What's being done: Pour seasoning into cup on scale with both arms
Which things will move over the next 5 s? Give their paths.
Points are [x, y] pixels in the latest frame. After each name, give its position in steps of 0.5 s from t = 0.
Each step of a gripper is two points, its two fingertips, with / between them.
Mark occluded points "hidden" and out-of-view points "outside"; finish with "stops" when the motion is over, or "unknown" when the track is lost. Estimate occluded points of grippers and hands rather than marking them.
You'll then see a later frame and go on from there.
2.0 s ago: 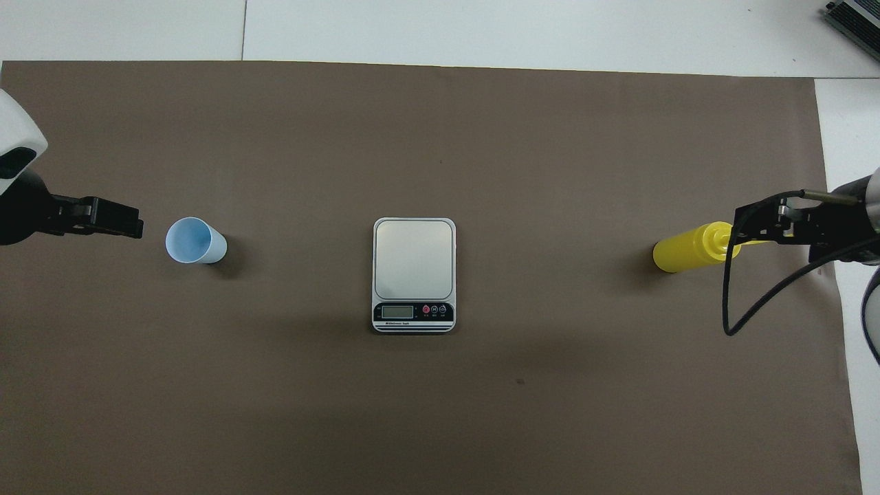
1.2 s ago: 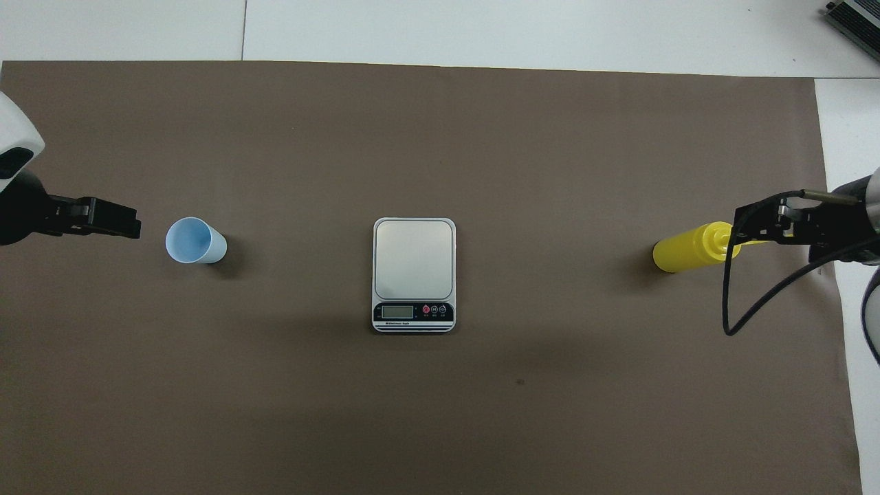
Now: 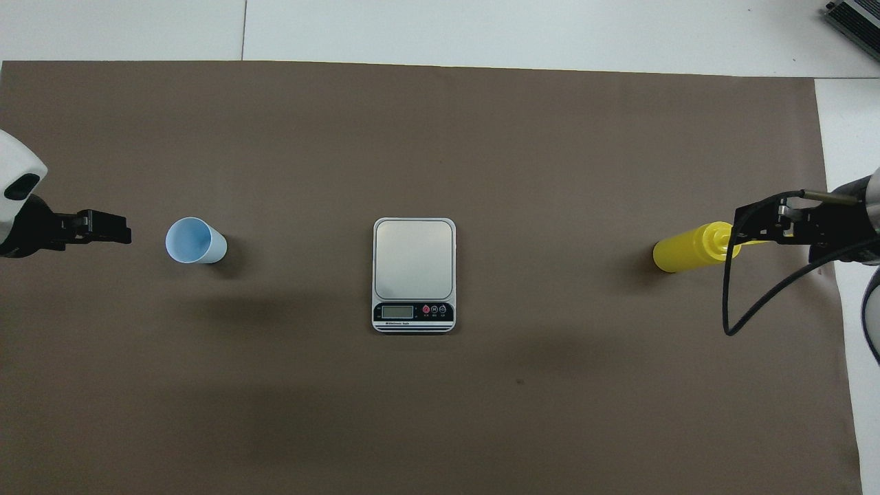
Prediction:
blue plastic cup: [197, 241] [197, 241] [197, 241] [198, 241] [199, 239] [219, 192] [336, 203] [395, 222] [406, 229] [409, 234] [412, 237]
robot's left gripper: [121, 233]/[57, 240] [157, 231]/[102, 244] [181, 232]/[131, 246] [192, 238]/[154, 250] [176, 237]/[175, 238] [193, 198]/[191, 198] [316, 210]/[315, 210] [381, 229]/[380, 229] [395, 236]/[393, 237] [394, 240]/[391, 241] [402, 232]/[362, 243]

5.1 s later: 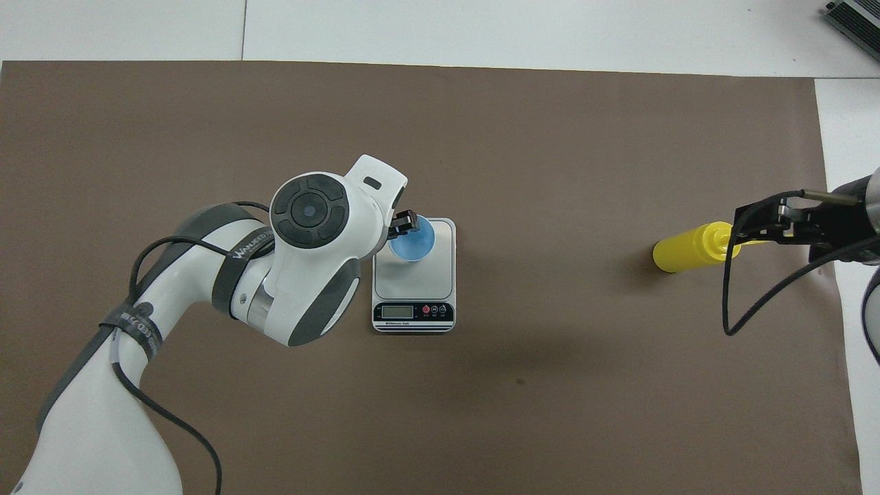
robot's left gripper: [397, 223]/[349, 237] [276, 189]/[216, 200] [179, 205]/[112, 203] [120, 227]/[44, 219] [112, 237]/[33, 227] [112, 237]/[33, 227] [110, 236]/[32, 228] [111, 236]/[34, 228] [109, 236]/[32, 228] [111, 228]/[34, 219] [115, 227]/[39, 219]

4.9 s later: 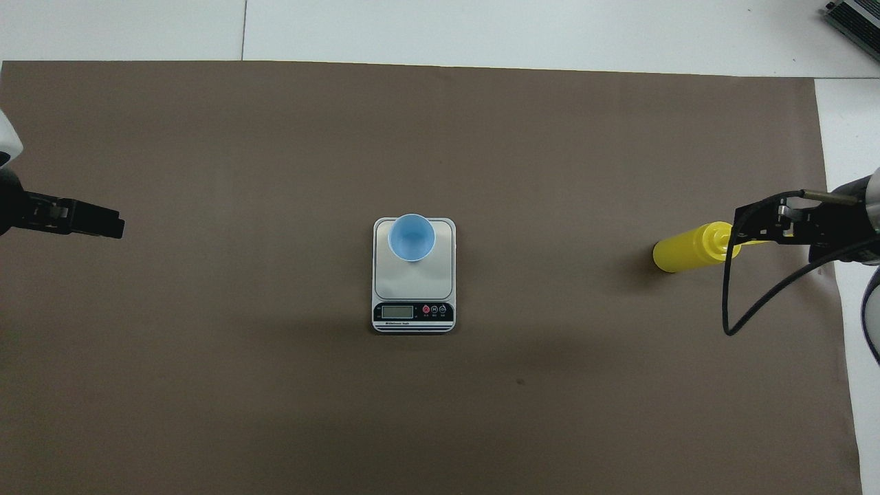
robot's right gripper: [812, 254]/[738, 237] [812, 254]/[738, 237] [814, 255]/[741, 237] [856, 261]/[787, 227] [866, 252]/[822, 200] [846, 248]/[816, 198] [787, 250]/[766, 204] [748, 262]/[731, 214] [715, 273]/[702, 225] [703, 271]/[691, 225] [689, 272]/[683, 238]

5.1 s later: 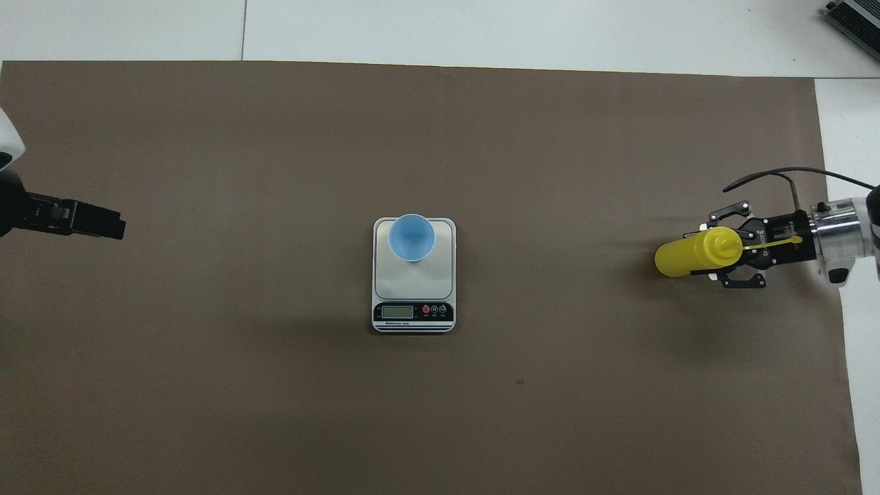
yellow squeeze bottle: [700, 252] [694, 226] [633, 193] [530, 168] [499, 165] [490, 168] [490, 179] [491, 175] [492, 162] [492, 157] [498, 162]
robot's right gripper: [690, 272]/[684, 239] [682, 236]/[680, 205] [595, 198]/[594, 166] [533, 189]/[534, 156] [501, 187]/[498, 153] [489, 189]/[478, 159] [498, 194]/[481, 167] [497, 189]/[478, 163] [499, 170]/[477, 145] [498, 170]/[476, 145] [502, 177]/[488, 145]

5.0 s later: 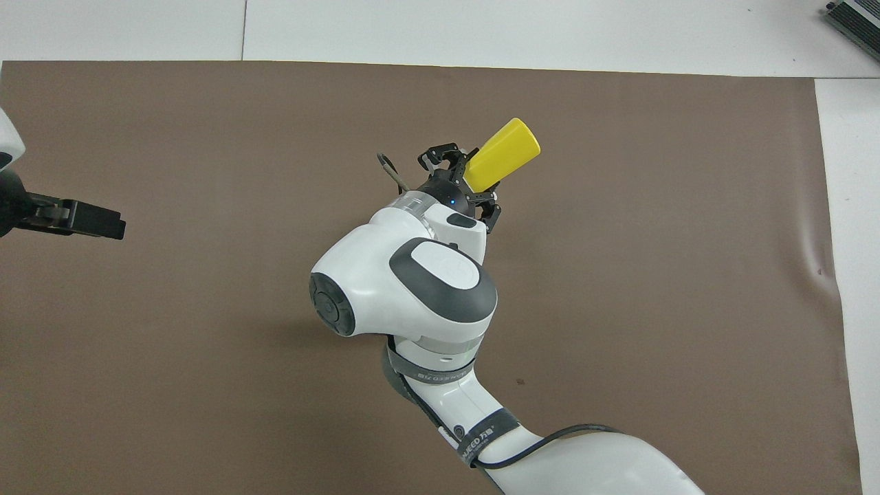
yellow squeeze bottle: [491, 165] [542, 152] [560, 157] [621, 169] [642, 178] [670, 225] [666, 227] [673, 230] stops
robot's right gripper: [498, 179]/[482, 148] [541, 178]/[540, 142] [571, 184]/[578, 149] [623, 197]/[627, 165] [657, 230]/[657, 200] [660, 243]/[659, 213] [670, 245]/[669, 204] [723, 270]/[709, 220] [780, 266]/[752, 220] [797, 248]/[746, 218] [821, 233]/[752, 212]

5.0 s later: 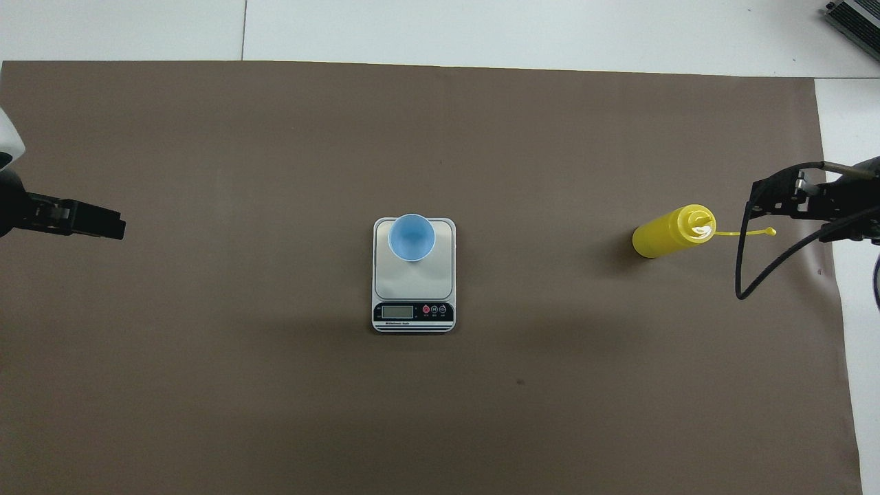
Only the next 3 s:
robot's right gripper: [823, 233]/[752, 212] [827, 221]/[749, 203] [805, 240]/[729, 225] [799, 249]/[724, 235] stops

